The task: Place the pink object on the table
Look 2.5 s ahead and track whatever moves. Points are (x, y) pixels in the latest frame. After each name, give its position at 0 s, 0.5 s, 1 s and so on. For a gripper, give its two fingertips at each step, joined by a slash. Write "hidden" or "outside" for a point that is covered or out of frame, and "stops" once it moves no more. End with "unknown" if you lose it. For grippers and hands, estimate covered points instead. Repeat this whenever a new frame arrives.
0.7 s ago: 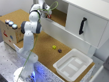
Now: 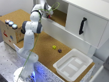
pink block: (49, 16) (49, 16) (48, 16) (44, 20) (41, 29) (43, 39)
gripper: (51, 15)/(47, 13) (51, 15)/(48, 14) (49, 14)/(48, 13) (46, 18)/(44, 17) (43, 27)/(41, 26) (44, 38)/(43, 37)

